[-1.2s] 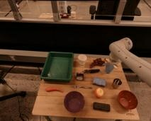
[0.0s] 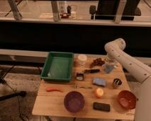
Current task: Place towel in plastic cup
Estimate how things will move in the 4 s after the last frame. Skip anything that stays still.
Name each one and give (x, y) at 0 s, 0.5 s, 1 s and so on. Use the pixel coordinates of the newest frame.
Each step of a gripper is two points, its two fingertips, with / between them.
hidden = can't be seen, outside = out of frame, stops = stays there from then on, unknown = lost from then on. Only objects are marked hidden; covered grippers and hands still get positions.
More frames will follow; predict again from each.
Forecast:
blue plastic cup: (109, 68) (109, 68) (109, 68) (109, 68) (109, 68) (109, 68) (110, 68) (111, 69) (113, 69)
robot's right gripper: (108, 64)/(108, 63) (111, 62)/(111, 61) (110, 64)/(110, 63) (110, 65)/(110, 65) (109, 66)/(109, 65) (108, 68)/(108, 66) (108, 72)/(109, 62) (108, 73)/(109, 61) (108, 71)/(109, 59)

